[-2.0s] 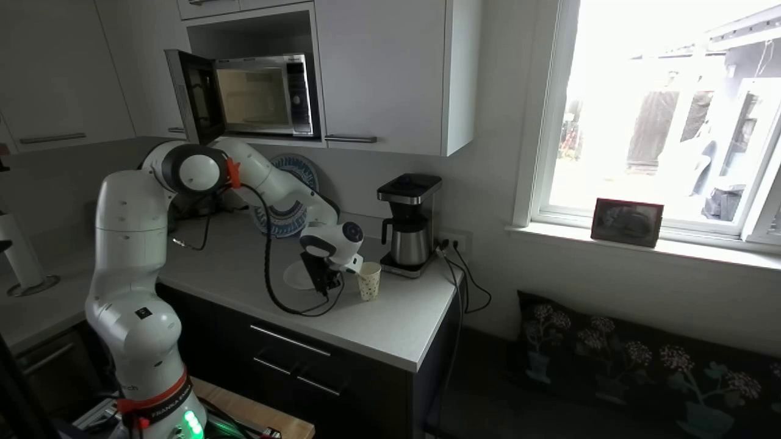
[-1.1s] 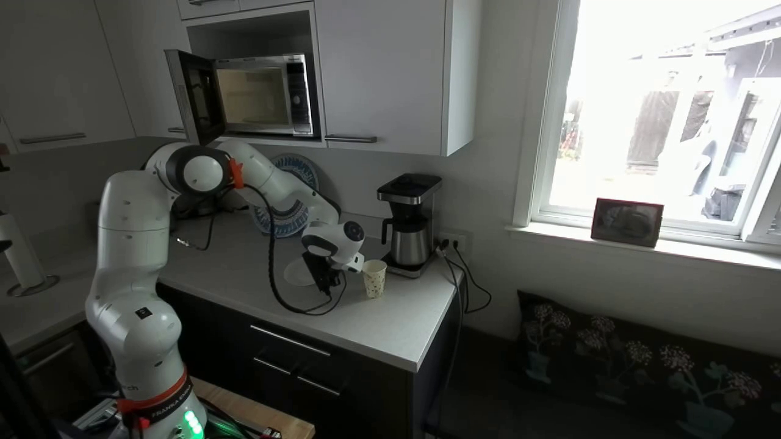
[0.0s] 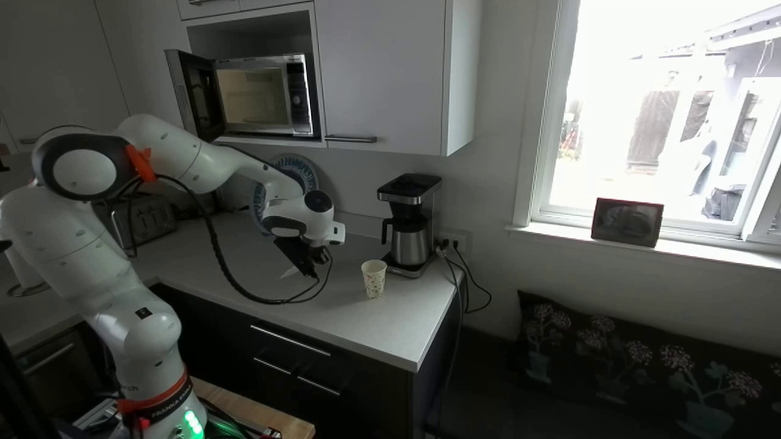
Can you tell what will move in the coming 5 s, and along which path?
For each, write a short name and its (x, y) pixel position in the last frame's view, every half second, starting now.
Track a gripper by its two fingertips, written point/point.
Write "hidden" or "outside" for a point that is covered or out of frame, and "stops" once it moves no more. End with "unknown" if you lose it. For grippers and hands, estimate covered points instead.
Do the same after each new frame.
white plate: (300, 265) (293, 260) (292, 250) (287, 233) (278, 207) (269, 183) hidden hidden hidden hidden hidden
gripper: (312, 262)/(312, 262) (305, 256)/(305, 256) (305, 253)/(305, 253) (297, 222)/(297, 222) (280, 184)/(280, 184) (277, 184)/(277, 183) (269, 167)/(269, 167) (259, 143)/(259, 143) (252, 131)/(252, 130) (254, 128)/(254, 128) (252, 118)/(252, 117)

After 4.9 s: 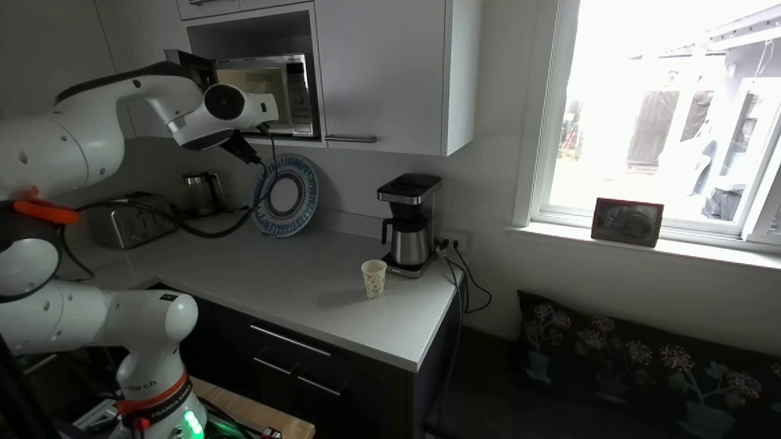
white plate: hidden (255, 95) (259, 97) (260, 98) (260, 98) (261, 99) (261, 102) (262, 105) (263, 109) (264, 113) (265, 116)
gripper: (253, 121)/(253, 121) (255, 114)/(254, 114) (258, 116)/(258, 116) (259, 116)/(259, 116) (260, 116)/(259, 116) (254, 117)/(254, 117) (256, 113)/(256, 113) (260, 116)/(260, 115) (260, 114)/(260, 114) (266, 115)/(266, 115) (269, 114)/(269, 113)

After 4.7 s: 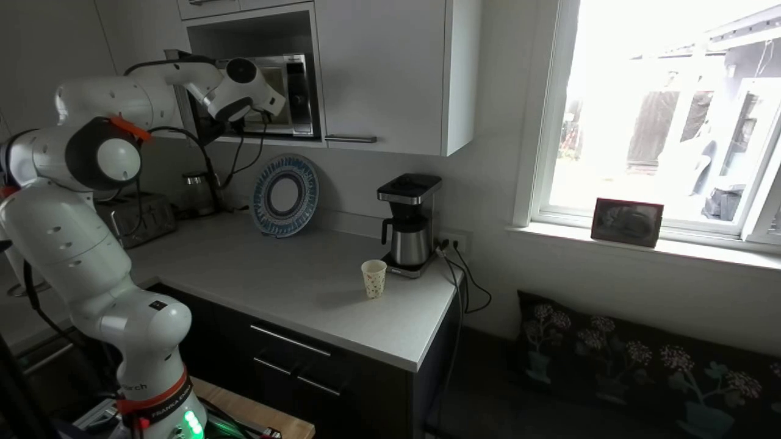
gripper: (268, 114)/(268, 114) (272, 115)/(270, 108) (277, 118)/(269, 100) (279, 121)/(268, 103) (273, 113)/(258, 98) (274, 110)/(257, 97) (263, 105)/(245, 95) (253, 82)/(230, 76) (239, 60)/(213, 56) (234, 55)/(207, 61) (216, 49)/(191, 67)

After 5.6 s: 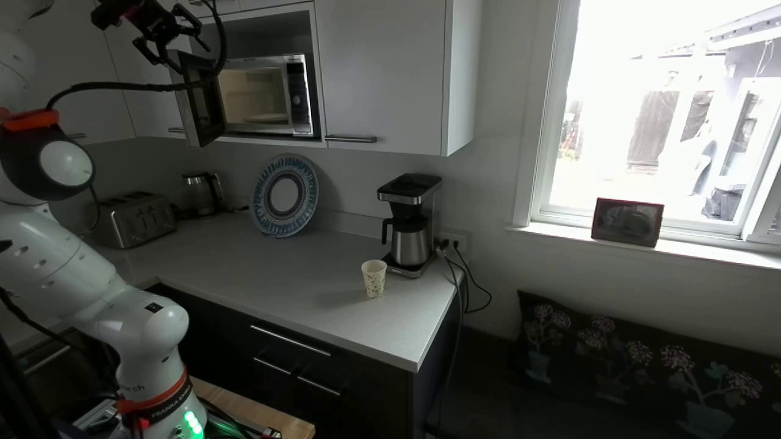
microwave door: (198, 98) (198, 98) (198, 98) (198, 98) (203, 98) (215, 98) (225, 97) (235, 96) (245, 96) stops
gripper: (211, 52)/(187, 73) (184, 53)/(162, 79) (159, 41)/(142, 70) (166, 62)/(160, 75) (181, 65)/(181, 65) (211, 73)/(211, 74) (224, 78)/(224, 78) (237, 81)/(237, 81) (261, 88)/(261, 88) (267, 84)/(267, 84) (268, 83)/(268, 83)

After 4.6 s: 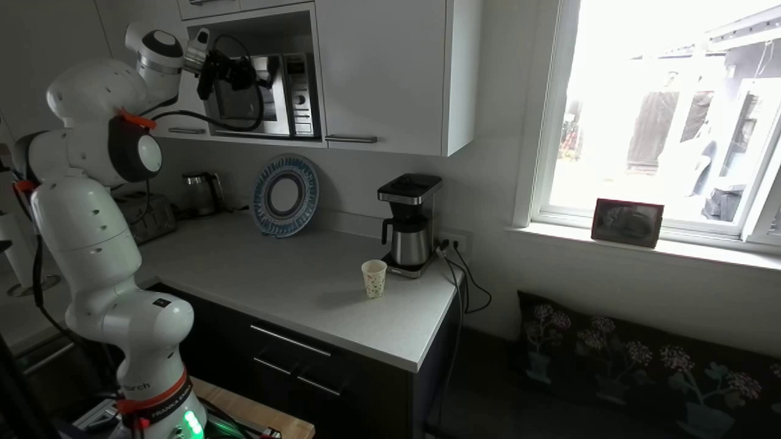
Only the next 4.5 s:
gripper: (267, 83)/(267, 83) (269, 83)/(269, 83) (271, 82)/(271, 82) (275, 83)/(275, 83) (276, 83)/(276, 83) (282, 84)/(282, 84) (266, 79)/(266, 79) (246, 70)/(245, 70) (233, 59)/(232, 59) (223, 62)/(221, 63)

